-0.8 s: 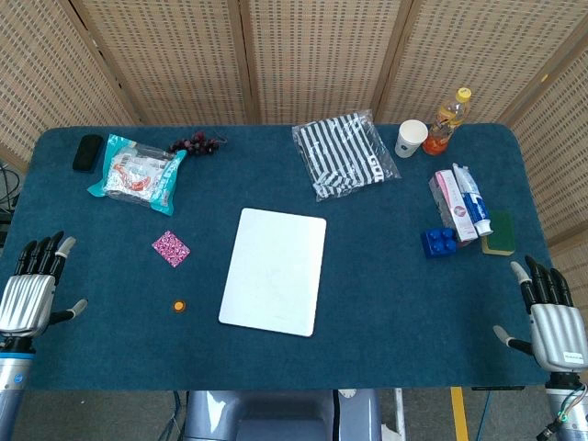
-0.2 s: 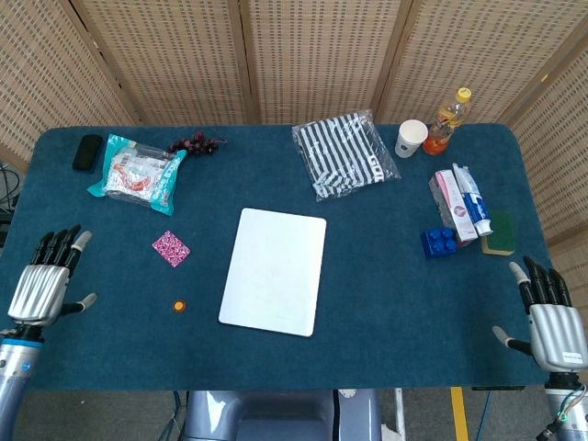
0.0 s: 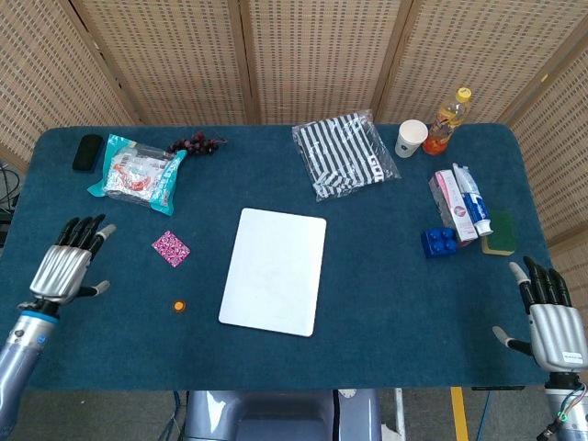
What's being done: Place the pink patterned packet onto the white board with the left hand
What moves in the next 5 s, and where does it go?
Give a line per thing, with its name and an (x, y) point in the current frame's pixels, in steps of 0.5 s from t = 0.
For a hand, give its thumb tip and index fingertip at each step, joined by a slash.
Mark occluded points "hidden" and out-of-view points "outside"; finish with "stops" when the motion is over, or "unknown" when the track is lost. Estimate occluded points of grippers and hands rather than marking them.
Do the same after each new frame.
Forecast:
pink patterned packet: (171, 249) (171, 249) (171, 249) (171, 249) (171, 249) (171, 249) (170, 251) (169, 246) (171, 247) (201, 247) (247, 264)
left robot hand: (107, 283)/(114, 227) (139, 263)/(154, 221) (154, 265)/(171, 229) (159, 262)/(175, 227) (162, 262)/(178, 231) (164, 262)/(178, 232) (163, 262)/(175, 233) (162, 253)/(171, 234) (165, 250)/(170, 238) (195, 249)/(199, 239) (241, 265)/(246, 255)

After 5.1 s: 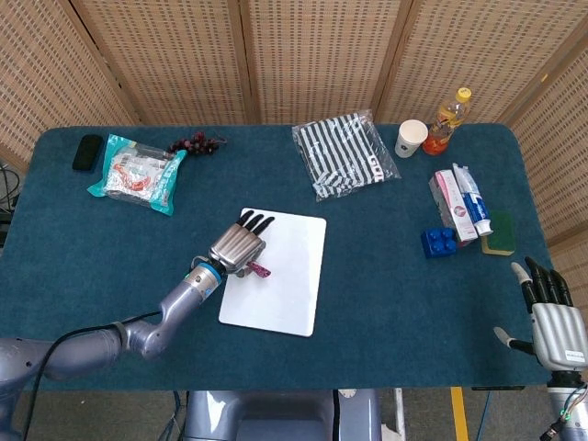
pink patterned packet: (256, 268) (265, 263) (270, 260) stops
small round orange magnet: hidden hidden (179, 306) (179, 306) (179, 306) (179, 306) (180, 305) (180, 305) (181, 303) (191, 295) (234, 270)
left robot hand: (251, 268)/(255, 259) (240, 275)/(261, 243) (213, 285)/(233, 258) (183, 301)/(194, 286) (177, 310)/(186, 297) (176, 311)/(185, 299) (174, 312)/(185, 296) (173, 312)/(186, 296) (176, 311)/(187, 296) (186, 302)/(195, 288) (231, 277)/(239, 263)

